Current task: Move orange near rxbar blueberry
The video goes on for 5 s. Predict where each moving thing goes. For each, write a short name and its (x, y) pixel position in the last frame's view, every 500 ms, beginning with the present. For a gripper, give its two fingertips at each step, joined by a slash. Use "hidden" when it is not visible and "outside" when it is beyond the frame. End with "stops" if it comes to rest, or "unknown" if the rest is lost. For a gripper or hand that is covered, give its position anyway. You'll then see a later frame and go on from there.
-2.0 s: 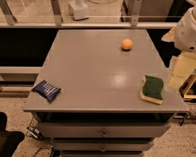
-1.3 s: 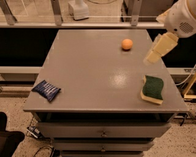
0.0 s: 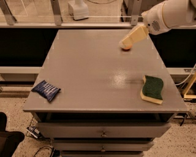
orange: (127, 44) (127, 44) (127, 44) (127, 44) (127, 44) (127, 44) (123, 45) (122, 46) stops
robot gripper with yellow fingers: (121, 45)/(142, 14) (118, 49)/(139, 22) (115, 52)/(136, 29) (112, 55)/(132, 35) (110, 55)/(130, 37) (113, 55)/(132, 38) (114, 53)/(127, 41) (115, 51)/(122, 43) (115, 50)/(120, 44) stops

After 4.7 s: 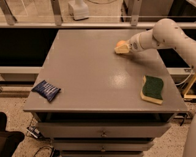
orange: (122, 46) (122, 46) (122, 46) (122, 46) (122, 46) (122, 46) (122, 46) (122, 46) (123, 45) (124, 43) (124, 42)
robot gripper with yellow fingers: (115, 50)/(120, 44) (115, 50)/(120, 44) (115, 50)/(120, 44) (115, 50)/(120, 44) (115, 50)/(120, 44) (115, 50)/(120, 44) (115, 50)/(120, 44) (115, 50)/(120, 44) (116, 49)/(121, 43) (117, 48)/(122, 41) (116, 47)/(121, 40)

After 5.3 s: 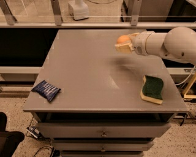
orange: (123, 41) (120, 41) (116, 43) (112, 48) (108, 54) (103, 58) (95, 66) (85, 76) (81, 85) (77, 89) (76, 90)
robot gripper with yellow fingers: (116, 47)/(120, 39) (112, 47)/(117, 39) (108, 49)/(113, 40) (104, 55)/(109, 45) (99, 61)/(104, 51) (95, 65)/(100, 55) (87, 74)/(91, 63) (77, 84)/(82, 73) (73, 93)/(77, 82) (69, 97)/(73, 86) (68, 98)/(72, 88)

